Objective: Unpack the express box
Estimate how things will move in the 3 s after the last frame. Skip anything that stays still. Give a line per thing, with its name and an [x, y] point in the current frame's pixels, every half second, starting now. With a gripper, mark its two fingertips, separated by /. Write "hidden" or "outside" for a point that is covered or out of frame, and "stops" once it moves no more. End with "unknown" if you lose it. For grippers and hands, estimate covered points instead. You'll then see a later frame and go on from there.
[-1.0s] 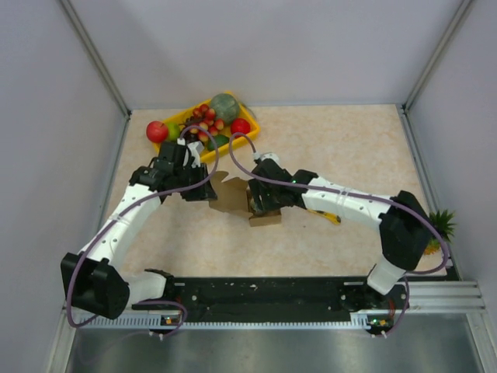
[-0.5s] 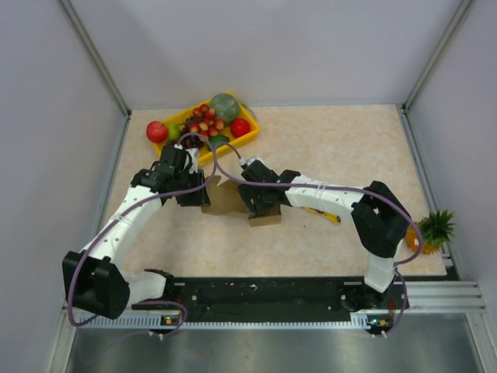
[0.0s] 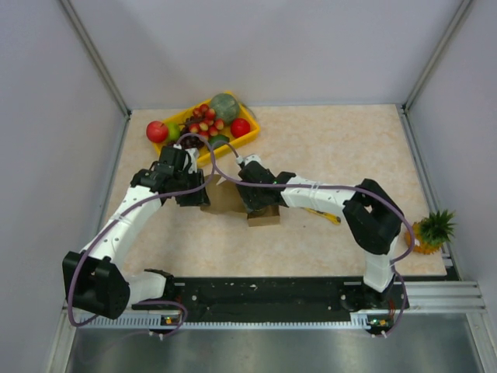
small round cream jar: [259, 207] hidden hidden hidden [324, 195] stops
robot's left gripper: [201, 204]/[209, 203] [200, 204]/[210, 203] [199, 201]/[214, 199] [197, 189]/[221, 188] [193, 184]/[218, 183] [194, 183]/[219, 182] [190, 184]/[214, 182]
robot's right gripper: [249, 205]/[265, 197] [251, 206]/[264, 200] [259, 188]/[273, 183] [311, 182]/[326, 183] [318, 193]/[332, 194] [312, 188]/[339, 190] [324, 167]/[354, 172]

